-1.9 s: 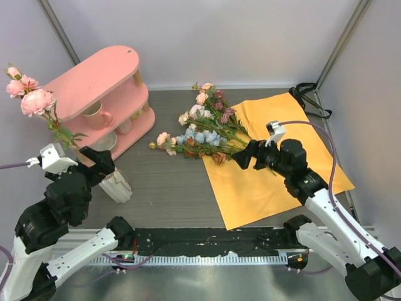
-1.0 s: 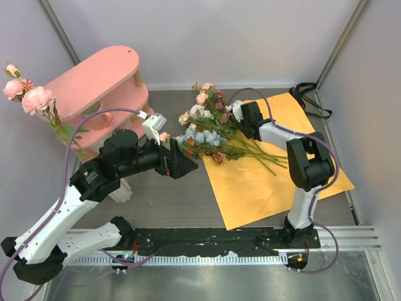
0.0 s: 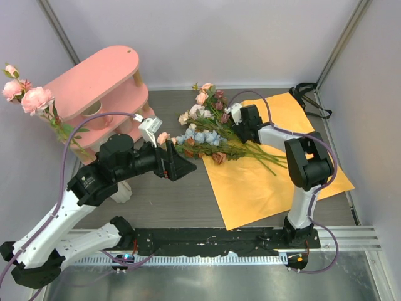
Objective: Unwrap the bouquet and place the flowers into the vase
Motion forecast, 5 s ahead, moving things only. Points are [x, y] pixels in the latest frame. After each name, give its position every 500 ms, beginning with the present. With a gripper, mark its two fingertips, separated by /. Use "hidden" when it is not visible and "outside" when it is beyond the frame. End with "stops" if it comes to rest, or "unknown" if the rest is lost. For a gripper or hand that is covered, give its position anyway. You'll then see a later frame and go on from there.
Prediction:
mauve rose stem: [236, 122] [238, 106] [236, 57] [181, 117] [142, 119] [68, 127] [30, 132] [30, 138] [38, 146] [45, 155] [47, 163]
robot's left gripper: [180, 159]/[195, 166] [177, 160]/[192, 167] [179, 154]/[194, 159] [183, 145]/[196, 148] [167, 140]/[167, 140] [49, 135]/[49, 135] [51, 136]/[51, 136] [28, 127]/[28, 127] [54, 137]/[54, 137] [48, 157]/[62, 143] [56, 167]/[75, 152]
robot's right gripper: [243, 136]/[251, 130] [251, 113]/[251, 113] [237, 93]/[237, 93] [191, 151]/[191, 150] [182, 172]/[183, 161] [191, 167]/[198, 154] [191, 167]/[200, 155] [191, 166]/[200, 154] [192, 168]/[201, 156] [193, 167]/[202, 156] [196, 164]/[208, 156]

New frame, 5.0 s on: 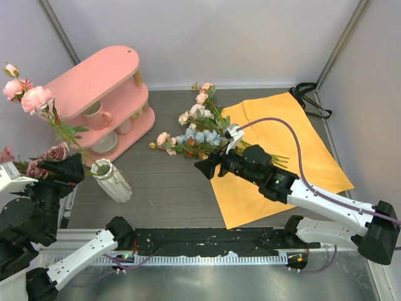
cream rose stem: [221, 132] [221, 132] [221, 132] [222, 114] [224, 90] [226, 67] [211, 83] [189, 111] [173, 119] [60, 113] [45, 104]
robot's left gripper: [57, 168]/[76, 154] [67, 175]/[83, 158] [94, 177]/[106, 174] [140, 154]/[158, 160] [140, 160]/[157, 166] [149, 156]/[167, 162] [176, 144]/[191, 150] [188, 136]/[200, 139] [185, 136]/[185, 136] [77, 116]/[77, 116] [69, 117]/[69, 117]
robot's right gripper: [196, 163]/[208, 155] [205, 152]/[219, 147] [231, 136]/[244, 132] [238, 146]/[244, 140] [242, 139]/[242, 139] [252, 103]/[253, 102] [213, 138]/[213, 138] [197, 160]/[197, 160] [185, 171]/[187, 162] [191, 165]/[199, 153] [193, 165]/[202, 154]

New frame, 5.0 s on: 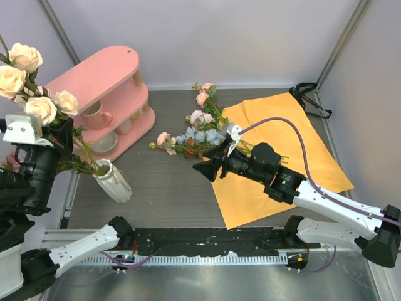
cream rose stem: [45, 103] [49, 105] [78, 126] [101, 138] [103, 133] stops
peach peony stem: [226, 122] [226, 122] [226, 122] [226, 122] [226, 122] [226, 122] [226, 121] [227, 118] [230, 119] [232, 129] [232, 129]
pale pink peony stem: [228, 136] [228, 136] [228, 136] [228, 136] [228, 136] [228, 136] [228, 136] [229, 136] [231, 140] [232, 145] [232, 145]
blue flower stem: [222, 144] [222, 144] [222, 144] [222, 144] [222, 144] [222, 144] [222, 144] [222, 145] [222, 148] [222, 154] [222, 154]
robot's left gripper: [70, 117]/[70, 117] [72, 111]/[72, 111] [92, 135]/[92, 135] [84, 150]/[113, 146] [84, 162]/[105, 159] [111, 167]/[125, 174] [144, 172]/[158, 179] [152, 172]/[166, 177] [156, 174]/[170, 178] stops
robot's right gripper: [193, 165]/[202, 154] [194, 166]/[202, 155] [192, 167]/[200, 157] [192, 167]/[201, 158] [215, 140]/[228, 136] [231, 118]/[241, 113] [217, 118]/[224, 113] [220, 116]/[220, 115] [225, 104]/[227, 103] [231, 131]/[240, 126] [239, 137]/[241, 136]

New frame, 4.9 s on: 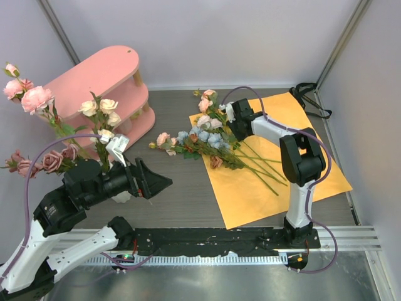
peach peony stem: [232, 129] [232, 129] [232, 129] [236, 128] [230, 99] [200, 86] [151, 95] [103, 104] [63, 115] [41, 132] [33, 134]
robot's left gripper: [157, 174]/[172, 180] [157, 175]/[172, 181] [157, 176]/[172, 182] [157, 176]/[172, 182] [158, 173]/[173, 178] [161, 157]/[174, 160] [174, 147]/[189, 151] [171, 139]/[172, 140] [69, 133]/[70, 134] outside/[1, 123] [44, 124]/[46, 123]
robot's right gripper: [238, 138]/[241, 136] [243, 123]/[245, 122] [243, 139]/[249, 135] [243, 140]/[243, 140] [243, 112]/[243, 112] [198, 140]/[198, 140] [185, 171]/[185, 171] [182, 173]/[180, 161] [191, 153]/[205, 142] [190, 156]/[204, 145] [191, 156]/[204, 146]

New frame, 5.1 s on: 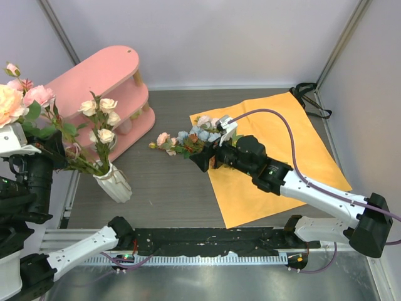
mauve rose stem: [53, 163] [53, 163] [57, 161] [62, 158] stops
peach peony stem: [36, 129] [44, 137] [50, 146] [63, 148] [104, 123] [114, 125] [114, 125] [109, 125] [100, 125] [74, 128] [58, 122]
pale pink peony stem: [232, 145] [232, 145] [232, 145] [232, 145] [232, 145] [233, 141] [244, 108] [207, 121] [163, 133] [97, 117] [36, 141]
robot's left gripper: [55, 130]/[56, 130] [75, 144]/[77, 144] [61, 166]/[86, 158] [94, 170]/[108, 178] [156, 159]/[169, 172] [173, 162]/[189, 172] [176, 161]/[193, 170] [177, 146]/[191, 152] [175, 145]/[178, 146] [124, 130]/[124, 130] [44, 139]/[44, 139]
robot's right gripper: [191, 156]/[204, 146] [191, 158]/[206, 149] [205, 156]/[223, 145] [248, 147]/[263, 140] [239, 151]/[247, 147] [241, 151]/[242, 150] [249, 122]/[250, 122] [199, 145]/[199, 145] [180, 168]/[180, 168] [184, 167]/[194, 150] [191, 161]/[205, 146]

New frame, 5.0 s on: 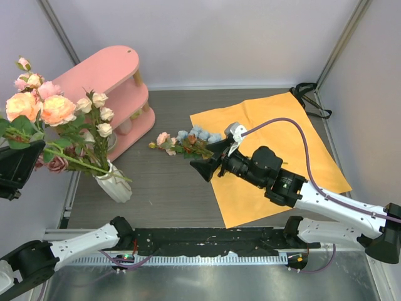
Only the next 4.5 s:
peach peony stem: [58, 122] [68, 124] [67, 123] [66, 121] [64, 119] [66, 114] [69, 115] [74, 115] stops
pale pink peony stem: [34, 142] [44, 145] [53, 141] [62, 135] [71, 131] [81, 137] [83, 147] [85, 160] stops
robot's left gripper: [42, 140]/[42, 140] [56, 155]/[56, 155] [35, 140]/[35, 140] [65, 136]/[65, 136] [83, 147]/[83, 147] [94, 150]/[94, 150] [68, 157]/[93, 157] [80, 166]/[98, 171] [101, 168]/[109, 187] [142, 162]/[154, 178]
robot's right gripper: [191, 162]/[205, 147] [187, 165]/[201, 150] [188, 165]/[203, 150] [188, 165]/[203, 152] [184, 164]/[199, 152] [187, 158]/[204, 150] [203, 160]/[223, 152] [233, 158]/[246, 150] [240, 156]/[247, 151] [234, 161]/[240, 157]

